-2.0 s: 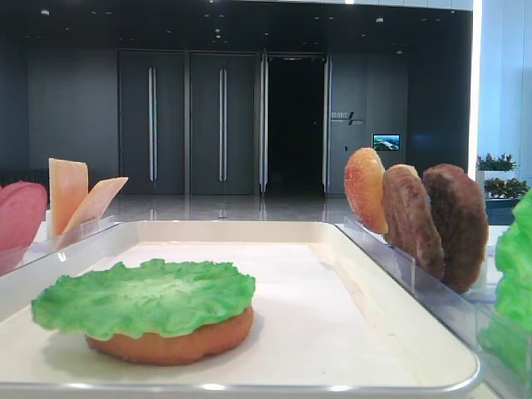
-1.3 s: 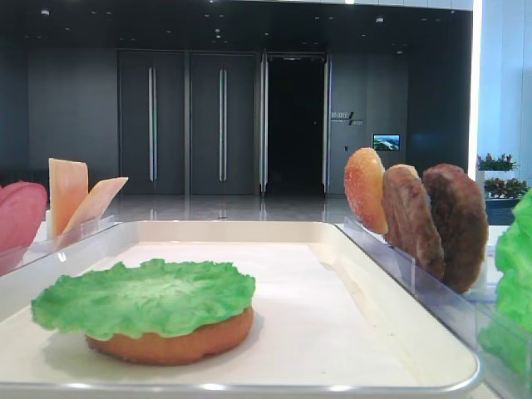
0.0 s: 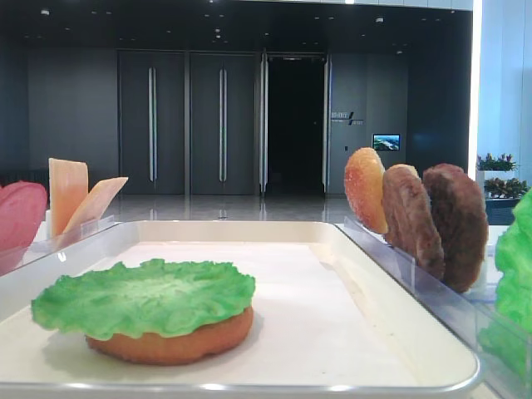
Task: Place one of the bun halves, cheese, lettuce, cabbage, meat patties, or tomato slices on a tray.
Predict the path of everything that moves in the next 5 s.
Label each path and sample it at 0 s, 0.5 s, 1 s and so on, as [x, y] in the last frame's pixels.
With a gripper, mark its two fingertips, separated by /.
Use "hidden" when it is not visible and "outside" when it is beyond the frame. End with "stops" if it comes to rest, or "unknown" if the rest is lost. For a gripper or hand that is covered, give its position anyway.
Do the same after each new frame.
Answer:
red tomato slice: [14, 228] [14, 228] [14, 228] [14, 228] [14, 228] [14, 228] [14, 228] [14, 228] [14, 228] [15, 228] [20, 207]
black robot gripper: outside outside outside outside [0, 96]/[0, 98] [0, 124]/[46, 126] [3, 127]/[85, 131] [1, 187]/[82, 189] [1, 206]/[64, 213] [3, 217]/[32, 223] [13, 197]/[29, 202]

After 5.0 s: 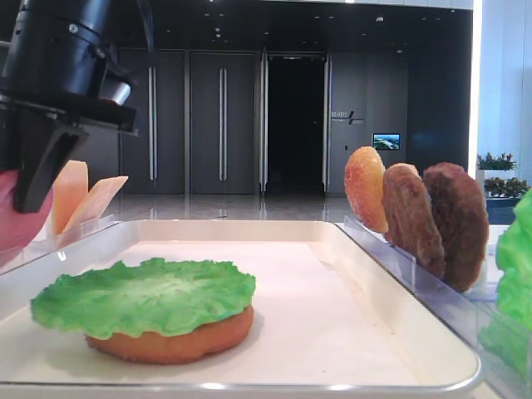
red tomato slice: [17, 214] [54, 121] [80, 63] [125, 82] [170, 196] [170, 231] [171, 247] [168, 258] [162, 287] stops
black robot gripper: [9, 205]/[26, 210] [52, 105]/[68, 108] [72, 45]/[90, 36] [112, 71]/[130, 59] [153, 182]/[172, 170] [152, 212]/[172, 203] [151, 228]/[172, 219] [138, 230]/[171, 217] [115, 205]/[166, 175] [68, 165]/[121, 146] outside

